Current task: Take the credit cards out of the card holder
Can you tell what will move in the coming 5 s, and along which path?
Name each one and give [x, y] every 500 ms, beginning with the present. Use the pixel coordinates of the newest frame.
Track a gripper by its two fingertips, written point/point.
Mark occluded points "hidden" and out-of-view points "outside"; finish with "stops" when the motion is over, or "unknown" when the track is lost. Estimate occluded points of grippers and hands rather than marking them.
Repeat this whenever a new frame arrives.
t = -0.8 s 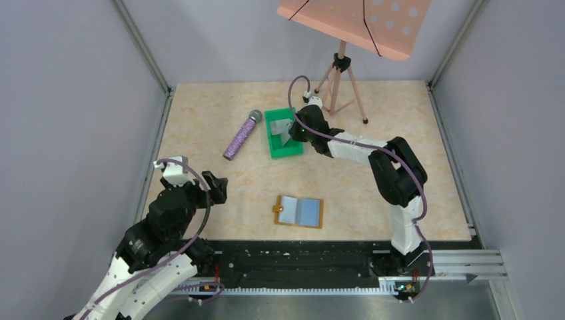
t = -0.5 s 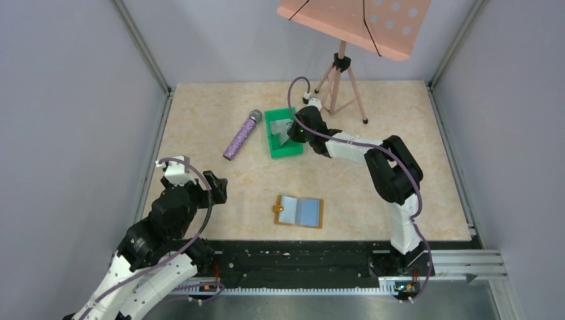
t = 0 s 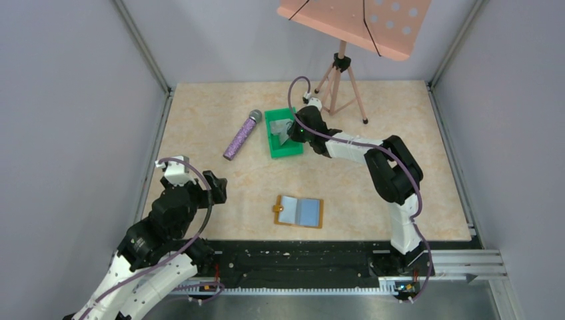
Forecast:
robot's left gripper: [197, 183]/[224, 180] [197, 184]/[224, 180] [198, 184]/[225, 180] [198, 184]/[225, 181] [198, 184]/[225, 181] [198, 184]/[225, 181] [198, 184]/[225, 181] [198, 184]/[225, 181] [198, 184]/[225, 181] [212, 182]/[237, 180] [218, 179]/[243, 179]
robot's right gripper: [288, 132]/[288, 132] [290, 132]/[290, 132] [291, 123]/[291, 123] [286, 122]/[286, 122] [284, 120]/[284, 120] [284, 120]/[284, 120] [283, 120]/[288, 122] [284, 116]/[291, 118] [280, 118]/[288, 119] [298, 156]/[312, 152] [340, 175]/[363, 172]

